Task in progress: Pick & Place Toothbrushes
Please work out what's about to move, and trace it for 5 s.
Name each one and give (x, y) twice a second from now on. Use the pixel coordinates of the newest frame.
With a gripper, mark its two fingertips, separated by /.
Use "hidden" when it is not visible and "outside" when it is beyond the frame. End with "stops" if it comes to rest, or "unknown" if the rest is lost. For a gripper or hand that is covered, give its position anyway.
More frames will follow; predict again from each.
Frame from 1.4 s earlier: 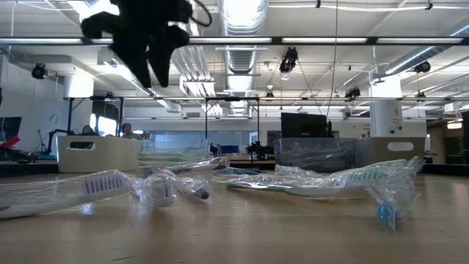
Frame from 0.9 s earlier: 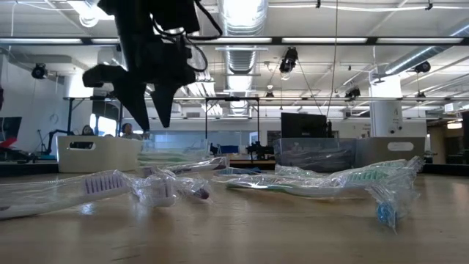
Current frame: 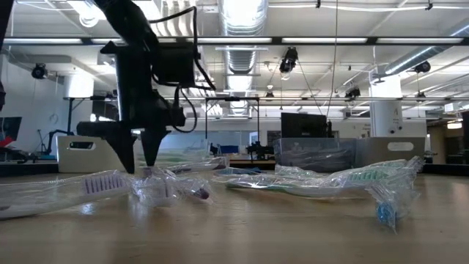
wrapped purple toothbrush: (183, 168) (183, 165) (182, 161) (182, 158) (213, 87) hidden hidden hidden hidden hidden hidden
robot's left gripper: (150, 167)/(132, 173) (156, 172)/(140, 177) (156, 173)/(153, 174) (150, 157)/(150, 157) (192, 79)/(191, 79) outside outside outside outside outside outside
robot's right gripper: outside outside outside outside (315, 10)/(316, 10) outside outside outside outside outside outside

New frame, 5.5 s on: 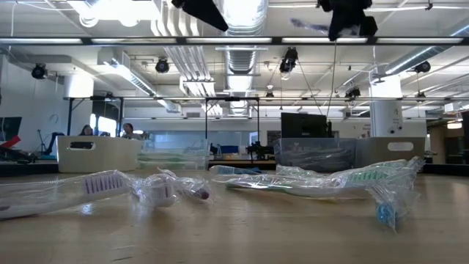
wrapped purple toothbrush: (327, 29) (321, 65) (315, 101) (312, 123) (311, 136) (312, 147) (314, 153) stops
robot's left gripper: (225, 27)/(225, 27) (224, 37)/(226, 33) (223, 37)/(226, 32) (223, 38)/(226, 32) (223, 39)/(226, 33) stops
robot's right gripper: (328, 37)/(329, 38) (334, 86)/(334, 86) (333, 117)/(334, 117) (331, 128)/(331, 128) (328, 142)/(328, 143) (329, 151)/(329, 151) (330, 158)/(331, 158) (327, 146)/(331, 148) (322, 104)/(327, 106) (325, 49)/(327, 51) (333, 8)/(334, 8)

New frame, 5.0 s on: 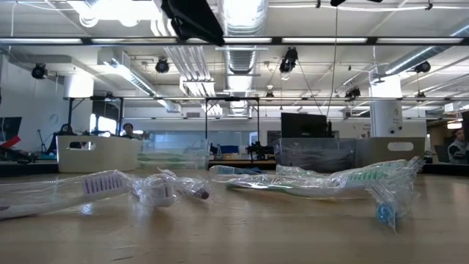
wrapped green toothbrush: (303, 176) (303, 176) (303, 176) (303, 176) (303, 176) (305, 173) (311, 155) (310, 117) (284, 19) hidden hidden
wrapped green toothbrush: (315, 184) (315, 184) (315, 184) (315, 184) (315, 184) (309, 185) (279, 190) (254, 194) stops
wrapped teal-blue toothbrush: (393, 197) (393, 197) (393, 197) (393, 197) (393, 197) (389, 197) (367, 202) (350, 205) stops
wrapped blue toothbrush: (259, 175) (259, 175) (259, 175) (259, 175) (259, 175) (261, 175) (271, 175) (278, 175) stops
robot's left gripper: (221, 41)/(220, 33) (200, 57)/(200, 49) (179, 39)/(181, 30) (174, 21)/(176, 11) (174, 21)/(176, 12) (174, 21)/(176, 12) (174, 21)/(176, 12) (175, 21)/(176, 12) (176, 20)/(177, 11) outside outside
robot's right gripper: (333, 8)/(334, 8) (312, 29)/(312, 29) (300, 94)/(298, 94) (295, 122)/(275, 120) (306, 145)/(279, 144) (312, 178)/(286, 179) (307, 184)/(301, 184) (311, 136)/(308, 136) (299, 39)/(297, 39) outside outside

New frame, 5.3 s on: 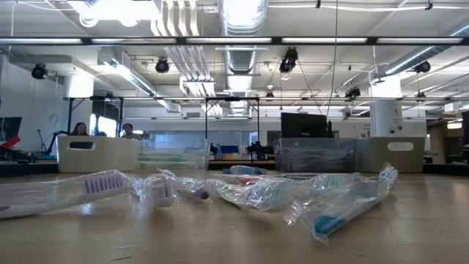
wrapped green toothbrush: hidden hidden hidden hidden hidden hidden hidden hidden hidden (176, 66) (174, 101)
robot's left gripper: outside outside outside outside outside outside outside outside (193, 21)/(194, 20) (153, 73)/(153, 73) (155, 103)/(155, 104)

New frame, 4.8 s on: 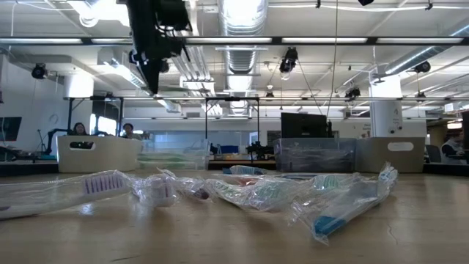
wrapped green toothbrush: (174, 89) (173, 119) (170, 137) (171, 148) (172, 154) stops
robot's left gripper: (153, 92)/(154, 92) (153, 121)/(153, 121) (156, 138)/(157, 138) (151, 149)/(151, 150) (151, 157)/(152, 158) (151, 153)/(152, 155) (154, 125)/(156, 126) (173, 82)/(177, 79) (177, 47)/(184, 40) (177, 40)/(184, 31) (179, 39)/(185, 31)
robot's right gripper: outside outside outside outside outside outside outside outside outside/(307, 4) (313, 72)/(313, 81) (312, 129)/(312, 132)

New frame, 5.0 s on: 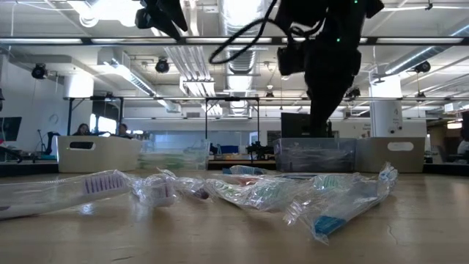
wrapped blue toothbrush: (278, 175) (278, 175) (278, 175) (278, 175) (291, 93) hidden hidden hidden hidden hidden hidden
robot's left gripper: (179, 39)/(185, 31) (179, 39)/(185, 30) (179, 39)/(185, 30) (179, 39)/(185, 30) (179, 39)/(185, 31) (191, 31)/(197, 22) outside outside outside outside outside
robot's right gripper: (312, 129)/(312, 132) (307, 166)/(307, 165) (312, 186)/(310, 184) (314, 187)/(313, 187) (320, 125)/(319, 126) outside outside outside outside outside outside

